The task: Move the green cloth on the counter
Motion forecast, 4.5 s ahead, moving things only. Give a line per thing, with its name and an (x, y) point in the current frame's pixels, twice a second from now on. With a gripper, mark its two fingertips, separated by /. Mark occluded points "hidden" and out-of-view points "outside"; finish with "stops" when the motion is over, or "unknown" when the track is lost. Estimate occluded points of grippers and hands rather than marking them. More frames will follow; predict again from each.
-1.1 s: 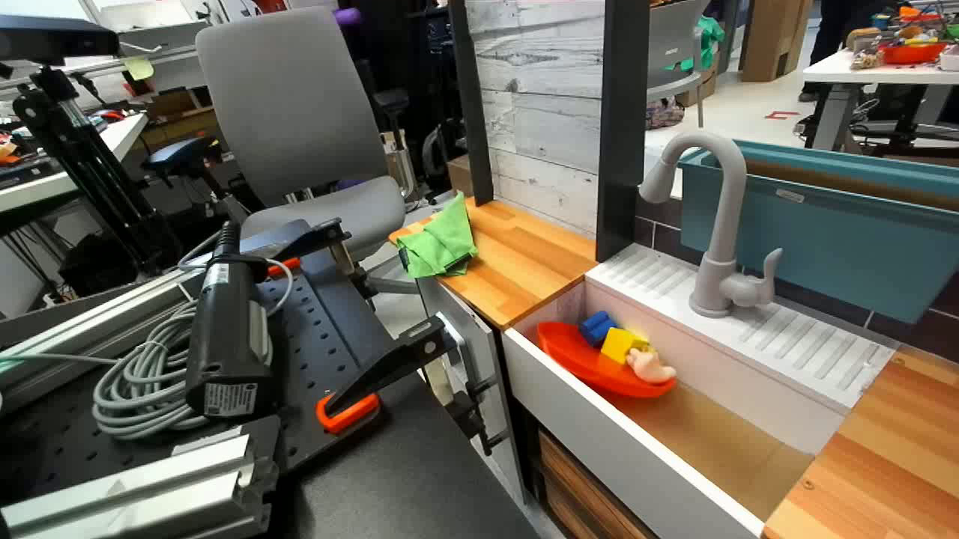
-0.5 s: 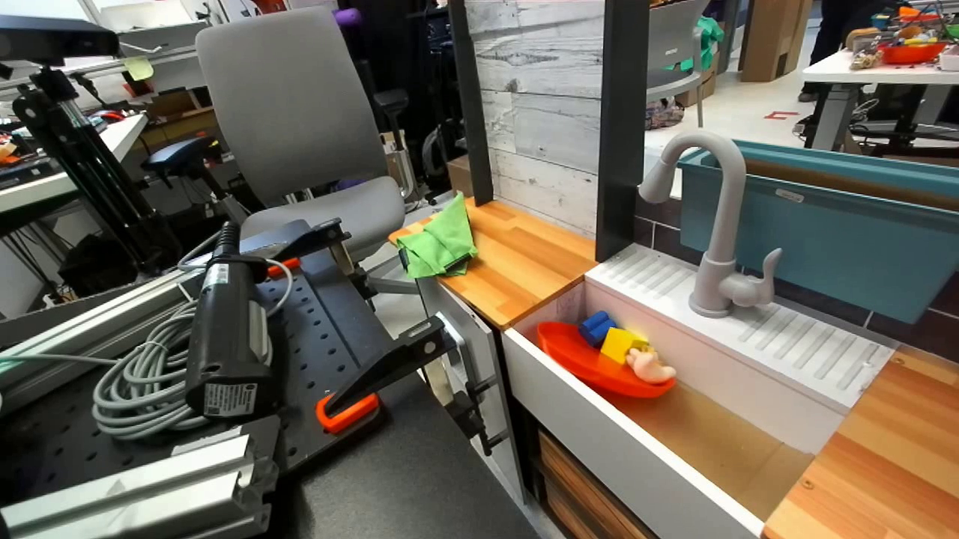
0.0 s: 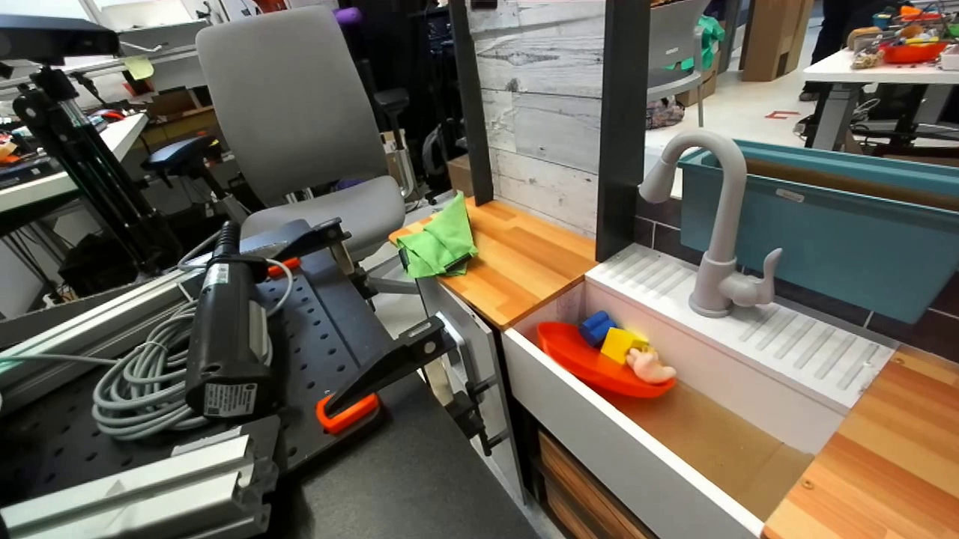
green cloth: (439, 244) (439, 244) (439, 244) (439, 244) (440, 244) (440, 244) (452, 242) (478, 243) (512, 251) (544, 258)
gripper: (482, 17)/(410, 21) (432, 169)/(380, 163) (435, 189)/(385, 182) (433, 197)/(389, 187) (435, 229)/(396, 217) (441, 247)/(404, 235) (458, 255)/(420, 247) (488, 248)/(450, 240) (530, 260)/(491, 247) (549, 266)/(510, 247)

